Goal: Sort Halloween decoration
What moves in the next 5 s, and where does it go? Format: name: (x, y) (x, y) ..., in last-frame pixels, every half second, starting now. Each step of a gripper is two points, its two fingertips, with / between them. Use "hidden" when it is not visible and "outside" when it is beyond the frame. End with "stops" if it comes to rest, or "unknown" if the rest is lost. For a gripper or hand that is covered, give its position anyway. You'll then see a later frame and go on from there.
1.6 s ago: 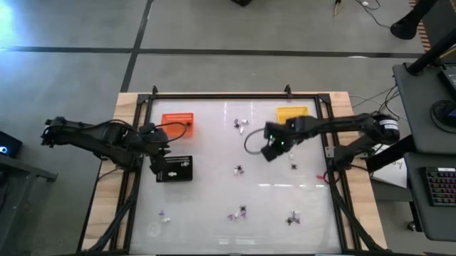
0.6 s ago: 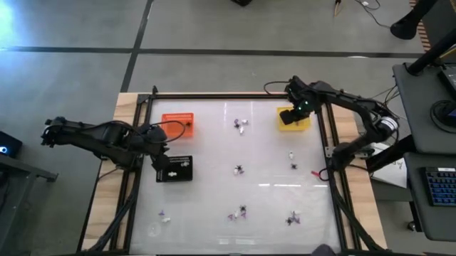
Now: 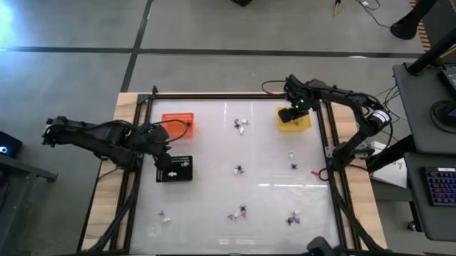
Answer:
robot's left gripper: (169, 144)/(171, 147) (170, 145)/(172, 149) (166, 141)/(168, 144) (167, 141)/(170, 144) (175, 131)/(177, 134) (194, 118)/(196, 120) (199, 116)/(201, 118) (197, 115)/(199, 117) (196, 117)/(198, 119) (196, 117)/(197, 119) (199, 126)/(200, 128)
robot's right gripper: (292, 118)/(295, 117) (283, 111)/(288, 109) (261, 107)/(265, 105) (258, 110)/(261, 108) (259, 113)/(262, 110) (259, 113)/(262, 110) (253, 117)/(255, 113) (248, 123)/(249, 119) (246, 124)/(246, 121) (247, 122)/(247, 122) (241, 117)/(241, 117)

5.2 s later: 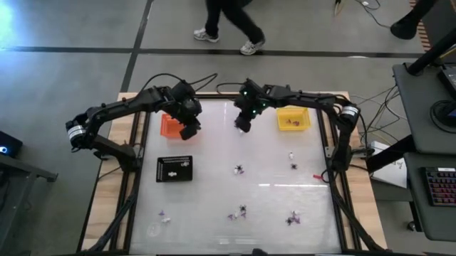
small white ghost figure: hidden hidden (213, 125) (212, 126) (212, 127) (212, 128) (213, 128) (213, 128) (211, 127) (193, 145) (179, 165)
robot's left gripper: (200, 126)/(200, 128) (201, 126)/(201, 129) (202, 123)/(202, 126) (208, 125)/(208, 128) (211, 124)/(211, 130) (213, 125)/(212, 128) (213, 128)/(213, 130) (213, 128)/(213, 129) (211, 127)/(211, 127) (190, 146)/(190, 147) (175, 166)/(175, 166)
robot's right gripper: (236, 121)/(236, 121) (217, 126)/(217, 126) (216, 126)/(216, 126) (215, 125)/(215, 125) (214, 127)/(214, 127) (214, 127)/(214, 127) (215, 128)/(215, 128) (215, 127)/(215, 127) (214, 128)/(216, 125) (227, 134)/(229, 129) (229, 133)/(231, 128)

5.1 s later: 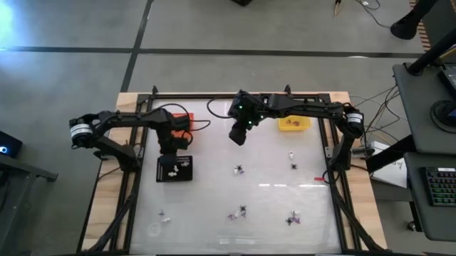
robot's left gripper: (173, 168)/(173, 168) (176, 163)/(176, 166) (175, 161)/(174, 165) (173, 150)/(173, 154) stops
robot's right gripper: (230, 133)/(233, 128) (238, 139)/(241, 135) (250, 145)/(254, 139) (251, 159)/(255, 155) (240, 162)/(244, 159) (241, 168)/(245, 164) (240, 170)/(244, 168) (240, 172)/(244, 169) (240, 171)/(243, 169) (240, 173)/(244, 171) (242, 173)/(242, 173)

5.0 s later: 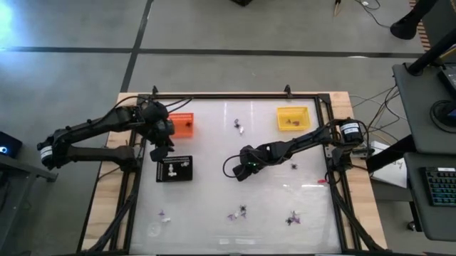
robot's left gripper: (173, 147)/(173, 151) (173, 147)/(173, 151) (173, 147)/(173, 151) (172, 147)/(173, 151) (172, 147)/(173, 151) (172, 148)/(174, 152) (179, 146)/(180, 150) (183, 145)/(183, 148) stops
robot's right gripper: (242, 173)/(242, 173) (256, 157)/(257, 157) (281, 131)/(281, 131) (292, 121)/(293, 121) (293, 122)/(295, 121) (292, 122)/(296, 120) (286, 123)/(291, 122) (279, 136)/(284, 135) (272, 155)/(277, 153) (288, 166)/(293, 164) (294, 167)/(298, 167)

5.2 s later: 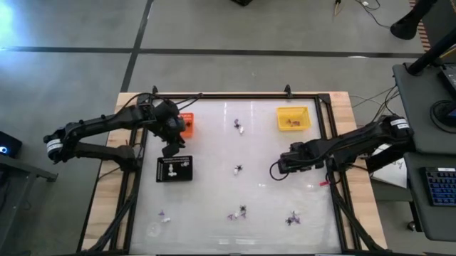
robot's right gripper: (292, 169)/(297, 168) (290, 166)/(296, 165) (291, 163)/(296, 162) (293, 164)/(293, 164) (285, 165)/(285, 165) (274, 160)/(274, 160) (269, 165)/(273, 161) (273, 166)/(277, 162) (273, 168)/(276, 163) (264, 161)/(269, 156) (265, 167)/(270, 162)

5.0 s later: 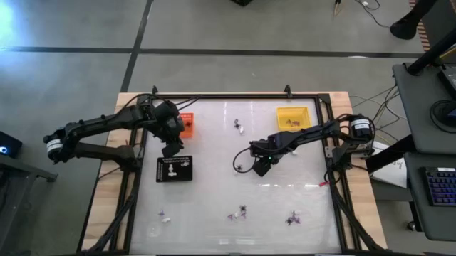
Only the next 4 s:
robot's left gripper: (183, 145)/(183, 148) (183, 145)/(183, 148) (182, 145)/(182, 148) (179, 135)/(179, 139) (175, 126)/(176, 129) (173, 123)/(175, 127) (172, 122)/(174, 125) (171, 124)/(173, 126) (171, 127)/(174, 129)
robot's right gripper: (265, 167)/(270, 162) (268, 167)/(268, 167) (259, 160)/(259, 160) (240, 142)/(240, 142) (221, 124)/(221, 124) (202, 123)/(202, 123) (192, 120)/(192, 120) (186, 120)/(187, 120) (183, 116)/(183, 116)

